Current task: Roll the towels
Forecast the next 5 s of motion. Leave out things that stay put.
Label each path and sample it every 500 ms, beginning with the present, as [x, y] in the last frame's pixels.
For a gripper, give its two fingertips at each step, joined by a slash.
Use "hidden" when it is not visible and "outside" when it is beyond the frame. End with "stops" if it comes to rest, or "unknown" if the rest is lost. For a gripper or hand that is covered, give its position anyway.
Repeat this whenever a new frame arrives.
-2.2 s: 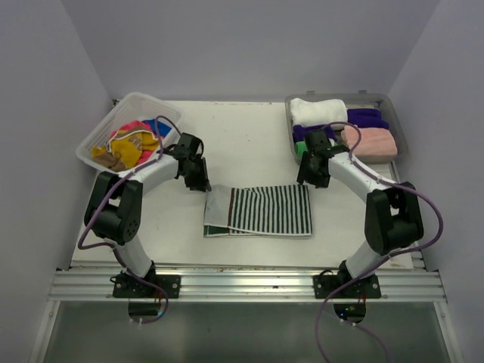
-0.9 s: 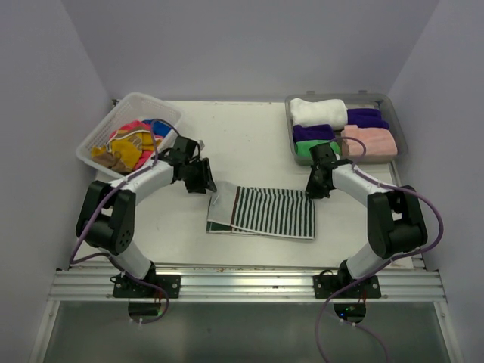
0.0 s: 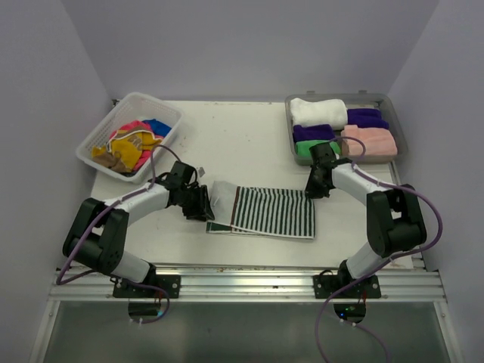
green and white striped towel: [262, 211] [262, 211] [261, 211] [259, 212] [260, 212] [259, 212] [254, 207] [254, 206] [254, 206] [254, 200] [255, 200]
robot's left gripper: [207, 219]/[214, 217] [212, 217]/[212, 217] [206, 219]/[206, 219] [201, 227]/[204, 226] [211, 193]/[218, 191] [220, 200]/[225, 199] [239, 165]/[244, 164] [226, 163]/[236, 162] [227, 184]/[235, 184] [224, 168]/[235, 168] [214, 212]/[225, 211]
robot's right gripper: [310, 197]/[310, 197] [310, 196]/[310, 196] [310, 196]/[310, 196] [309, 196]/[310, 197] [307, 190]/[307, 190] [303, 204]/[303, 204] [287, 234]/[287, 234] [288, 220]/[288, 220] [284, 224]/[284, 224] [274, 212]/[276, 213] [270, 203]/[270, 203]

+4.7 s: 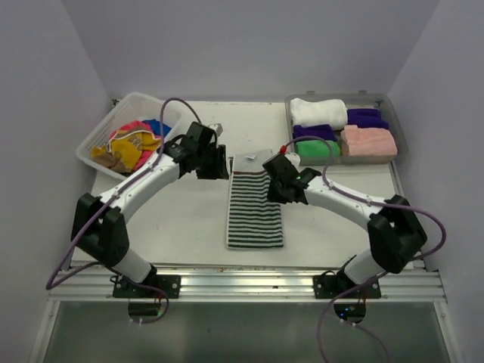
green and white striped towel: [254, 200] [256, 200] [256, 200] [256, 200] [256, 200] [256, 200] [256, 200] [255, 197] [254, 191] [255, 188] [255, 187]
robot's left gripper: [218, 178]/[229, 178] [216, 220]/[228, 219] [235, 236]/[242, 236] [227, 242]/[236, 242] [224, 250]/[235, 250] [229, 249]/[235, 249] [231, 248]/[235, 248] [234, 241]/[234, 241] [237, 220]/[237, 220] [234, 210]/[234, 210] [227, 208]/[236, 206]
robot's right gripper: [271, 198]/[272, 198] [273, 202]/[274, 203] [275, 225]/[277, 225] [279, 231]/[283, 232] [279, 243]/[291, 245] [279, 243]/[284, 244] [277, 244]/[286, 246] [282, 238]/[282, 238] [279, 219]/[279, 219] [281, 209]/[281, 209] [279, 206]/[279, 206]

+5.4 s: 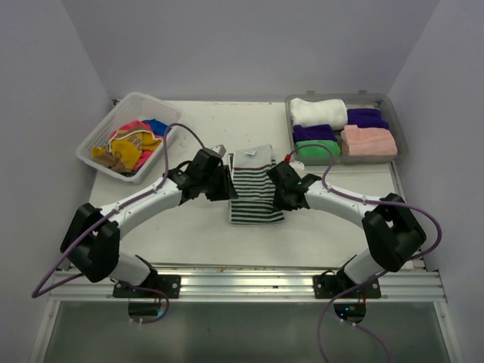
green and white striped towel: [255, 187] [255, 186] [256, 183] [256, 180] [247, 195] [242, 206] [242, 206] [242, 206] [242, 206] [240, 206] [237, 206]
robot's left gripper: [231, 197]/[237, 196] [243, 211]/[247, 211] [246, 202]/[250, 202] [244, 181]/[248, 180] [241, 191]/[243, 191] [232, 217]/[236, 217] [244, 208]/[252, 210] [261, 226]/[275, 234] [265, 224]/[278, 232] [263, 227]/[269, 230] [257, 227]/[259, 228]
robot's right gripper: [278, 206]/[280, 206] [274, 199]/[285, 201] [272, 201]/[274, 201] [272, 196]/[274, 197] [272, 196]/[275, 196] [268, 195]/[272, 194] [285, 175]/[296, 176] [314, 194]/[324, 198] [311, 196]/[323, 201] [310, 198]/[321, 203] [282, 205]/[297, 213]

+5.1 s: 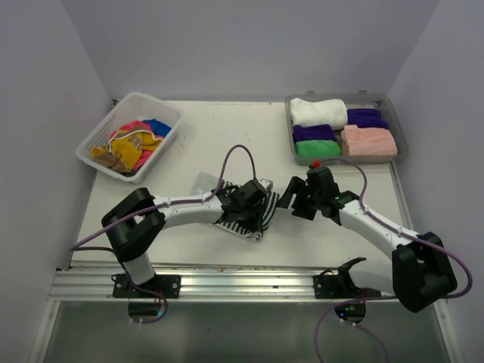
green and white striped towel: [237, 206] [237, 208] [241, 208] [248, 206] [250, 205] [250, 205] [251, 204] [251, 204] [249, 205] stops
robot's left gripper: [259, 228]/[261, 229] [260, 229]/[261, 230] [254, 225]/[264, 229] [266, 221]/[279, 230] [269, 226]/[282, 235] [272, 228]/[277, 232] [269, 220]/[269, 220] [264, 224]/[264, 224] stops
robot's right gripper: [276, 205]/[292, 213] [265, 208]/[274, 212] [273, 206]/[273, 206] [289, 211]/[289, 211] [288, 211]/[288, 211] [287, 211]/[288, 211] [284, 198]/[296, 207] [286, 204]/[299, 214] [275, 199]/[287, 209] [269, 197]/[281, 207] [265, 201]/[276, 209]

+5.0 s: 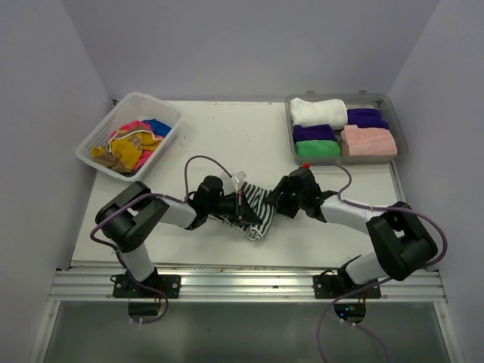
robot's left gripper: [262, 222]/[262, 222] [250, 221]/[260, 220] [260, 216]/[264, 217] [260, 224]/[264, 224] [254, 216]/[272, 224] [252, 222]/[269, 232] [260, 220]/[279, 233] [260, 223]/[275, 233] [265, 225]/[265, 225] [260, 218]/[260, 218] [257, 220]/[257, 220]
robot's right gripper: [265, 202]/[275, 210] [268, 204]/[270, 205] [272, 205]/[274, 206] [274, 206]/[275, 207] [276, 207]/[277, 208] [276, 207]/[277, 208] [276, 207]/[277, 208] [276, 208]/[278, 209] [275, 206]/[282, 211] [277, 200]/[292, 210] [270, 197]/[285, 208]

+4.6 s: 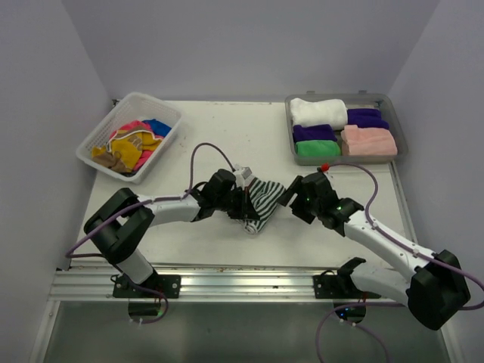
robot's left gripper: [259, 218]/[259, 218] [257, 220]/[257, 220] [254, 221]/[257, 220] [246, 208]/[264, 215] [253, 219]/[271, 233] [261, 224]/[262, 225] [252, 217]/[253, 217] [253, 220]/[253, 220] [241, 221]/[252, 219] [248, 207]/[266, 218] [254, 218]/[270, 231]
robot's right gripper: [277, 200]/[293, 211] [268, 197]/[283, 209] [268, 204]/[268, 204] [272, 204]/[273, 205] [273, 206]/[274, 207] [270, 203]/[278, 209] [269, 194]/[286, 205] [263, 197]/[280, 207] [262, 202]/[265, 204] [269, 204]/[272, 207] [270, 206]/[273, 208]

